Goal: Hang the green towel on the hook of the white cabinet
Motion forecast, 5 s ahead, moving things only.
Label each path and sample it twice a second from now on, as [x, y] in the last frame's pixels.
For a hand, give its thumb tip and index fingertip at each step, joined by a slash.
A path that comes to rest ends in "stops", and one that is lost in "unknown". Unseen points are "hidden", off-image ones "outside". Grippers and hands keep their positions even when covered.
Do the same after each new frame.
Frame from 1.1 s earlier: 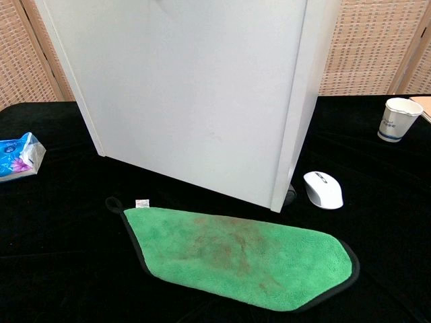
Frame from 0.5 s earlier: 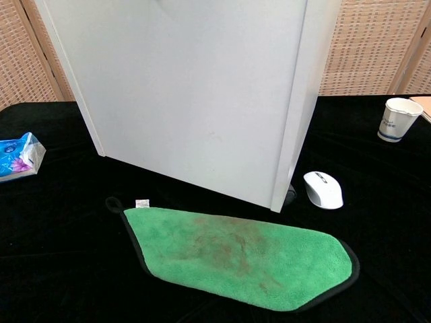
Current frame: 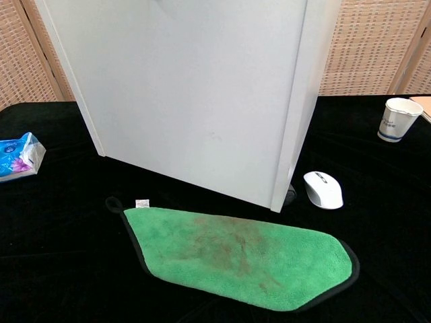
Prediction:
green towel: [239, 256] [239, 256] [239, 256] [239, 256] [239, 256] [240, 256] [242, 255] [226, 242] [198, 206] [191, 169] [200, 158]
five-fingered robot hand: outside outside [49, 202]/[80, 160] [114, 235]/[145, 199] [138, 252]/[168, 215] [141, 250]/[169, 213] [147, 236]/[163, 210] [139, 199]/[149, 188] [130, 144]/[142, 134] [152, 88]/[164, 81] [168, 73]/[181, 65]

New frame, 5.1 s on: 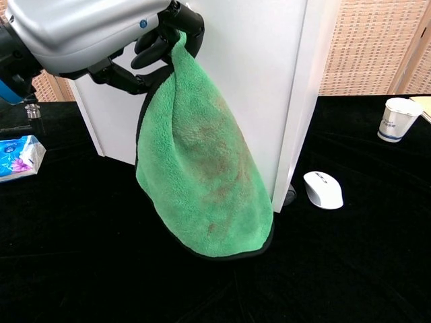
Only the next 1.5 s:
green towel: [202, 157] [198, 158] [193, 156] [187, 167]
five-fingered robot hand: [171, 71]/[184, 63] [166, 83]/[189, 64] [140, 120]/[203, 46] [106, 136]/[171, 33]

